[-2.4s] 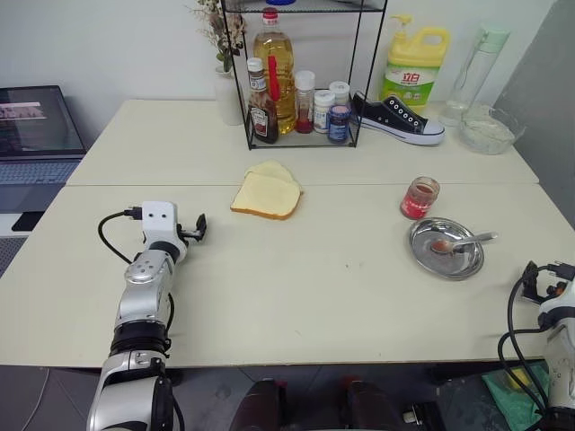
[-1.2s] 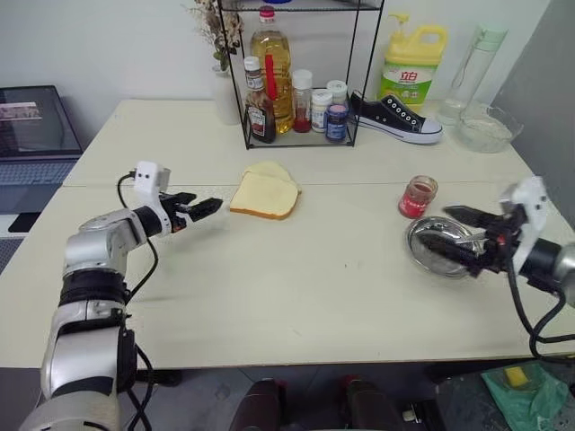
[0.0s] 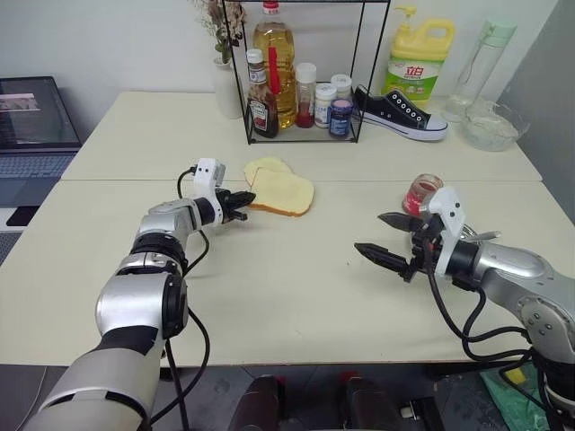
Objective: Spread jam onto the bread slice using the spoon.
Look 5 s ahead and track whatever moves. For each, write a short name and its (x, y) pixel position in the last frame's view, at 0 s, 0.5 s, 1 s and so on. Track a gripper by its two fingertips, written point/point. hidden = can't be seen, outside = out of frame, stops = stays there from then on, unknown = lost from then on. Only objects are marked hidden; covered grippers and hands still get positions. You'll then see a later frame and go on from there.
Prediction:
white bread slice: (281, 191) (325, 201) (335, 295) (331, 263) stops
metal spoon: (460, 241) (460, 241) (460, 241) (460, 241) (460, 241) (460, 241) (460, 241) (460, 241) (462, 239) (464, 236) (476, 194)
left gripper: (256, 196)/(251, 194) (305, 188)/(303, 186) (312, 268)/(309, 266) (314, 236)/(312, 231) (341, 238)/(334, 220) (367, 241)/(356, 208) (389, 243)/(376, 199) (388, 244)/(373, 202) (387, 243)/(371, 202) (386, 242)/(370, 201) (372, 221)/(354, 183)
right gripper: (354, 244)/(377, 216) (385, 253)/(407, 222) (381, 284)/(402, 251) (372, 299)/(391, 264) (419, 271)/(432, 252) (466, 244)/(472, 241) (498, 214)/(500, 224) (474, 214)/(477, 224) (475, 214)/(479, 224) (483, 214)/(486, 224) (499, 165)/(501, 176)

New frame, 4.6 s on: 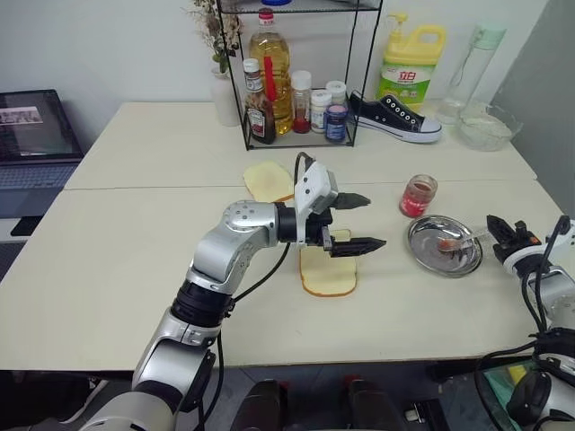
metal spoon: (467, 238) (478, 183) (463, 161) (449, 165) (434, 170) (427, 180) (429, 176) (432, 168) (446, 162) (426, 161) (382, 163)
left gripper: (387, 242)/(371, 201) (368, 215)/(349, 179) (378, 204)/(359, 165) (378, 202)/(359, 164) (378, 200)/(359, 162) (377, 199)/(358, 162) (379, 199)/(359, 160) (380, 198)/(361, 160) (381, 199)/(363, 160) (352, 215)/(335, 177) (302, 242)/(287, 207)
right gripper: (488, 215)/(490, 226) (502, 152)/(504, 163) (481, 126)/(483, 137) (460, 130)/(463, 140) (439, 135)/(442, 144) (427, 148)/(431, 156) (434, 146)/(436, 155) (444, 136)/(446, 147) (463, 129)/(464, 139) (447, 128)/(449, 139) (405, 132)/(408, 142)

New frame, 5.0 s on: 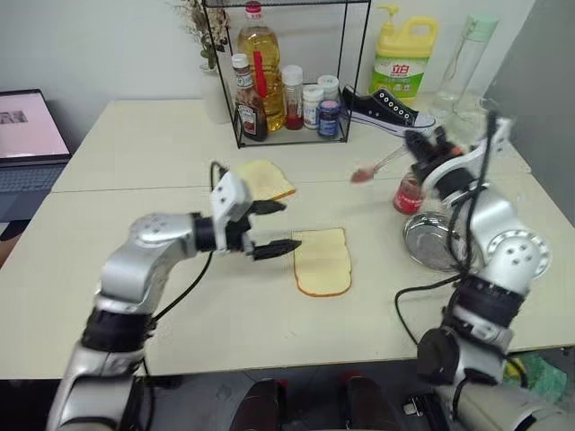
metal spoon: (382, 163) (358, 197) (335, 231) (331, 238) (338, 229) (321, 240) (332, 246) (356, 243) (349, 240) (351, 246) (352, 251)
left gripper: (302, 242)/(287, 207) (293, 263)/(276, 227) (285, 284)/(266, 248) (283, 292)/(264, 257) (286, 289)/(267, 252) (284, 286)/(267, 250) (285, 283)/(268, 247) (284, 282)/(268, 245) (285, 282)/(270, 245) stops
right gripper: (405, 132)/(408, 142) (370, 166)/(373, 175) (336, 199)/(339, 208) (327, 207)/(330, 215) (337, 198)/(339, 205) (324, 205)/(328, 212) (332, 214)/(335, 220) (355, 211)/(358, 216) (350, 208)/(354, 215) (353, 215)/(358, 222) (357, 223)/(361, 229)

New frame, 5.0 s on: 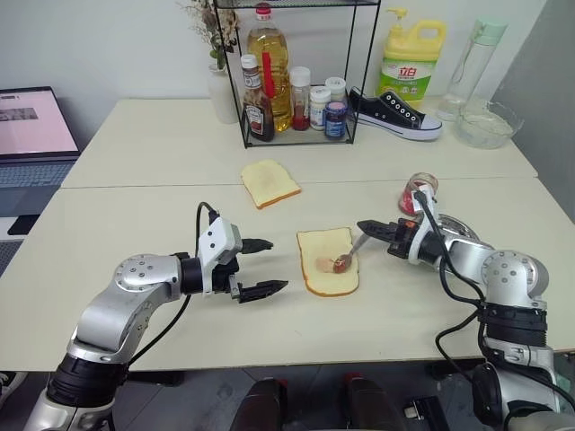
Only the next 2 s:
metal spoon: (352, 251) (400, 228) (480, 228) (481, 234) (468, 240)
left gripper: (288, 282)/(274, 244) (320, 247)/(304, 210) (368, 239)/(355, 200) (383, 255)/(376, 214) (379, 259)/(372, 217)
right gripper: (357, 223)/(361, 229) (414, 200)/(418, 208) (507, 205)/(508, 216) (506, 216)/(506, 226) (508, 214)/(509, 225)

